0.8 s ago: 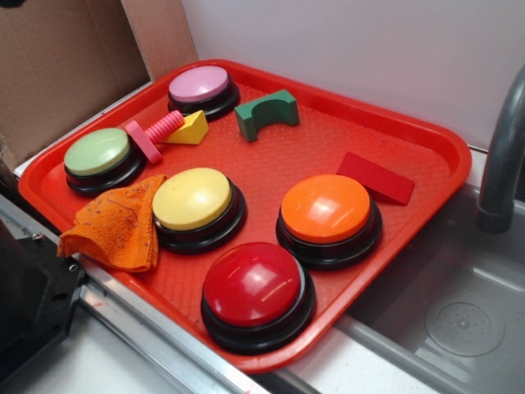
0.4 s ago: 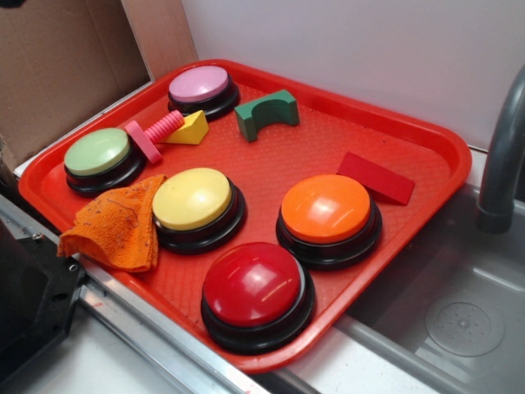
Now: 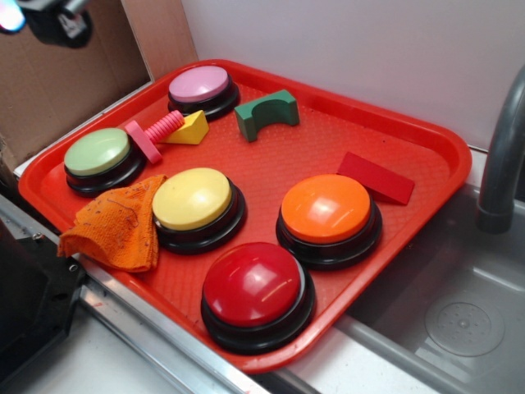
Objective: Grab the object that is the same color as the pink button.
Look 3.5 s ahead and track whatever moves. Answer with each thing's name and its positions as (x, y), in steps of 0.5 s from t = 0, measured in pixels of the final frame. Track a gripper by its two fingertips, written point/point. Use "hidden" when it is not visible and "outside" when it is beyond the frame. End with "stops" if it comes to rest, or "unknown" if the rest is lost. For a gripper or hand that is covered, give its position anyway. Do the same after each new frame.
pink toy screw: (153, 135) (153, 135) (153, 135) (153, 135) (153, 135) (153, 131) (153, 105) (151, 60)
robot's right gripper: (22, 31)/(74, 41) (90, 63)/(142, 70) (117, 97)/(164, 106) (133, 118)/(178, 131) (144, 133)/(181, 146) (147, 133)/(179, 146) (142, 105)/(176, 117) (156, 52)/(192, 62)

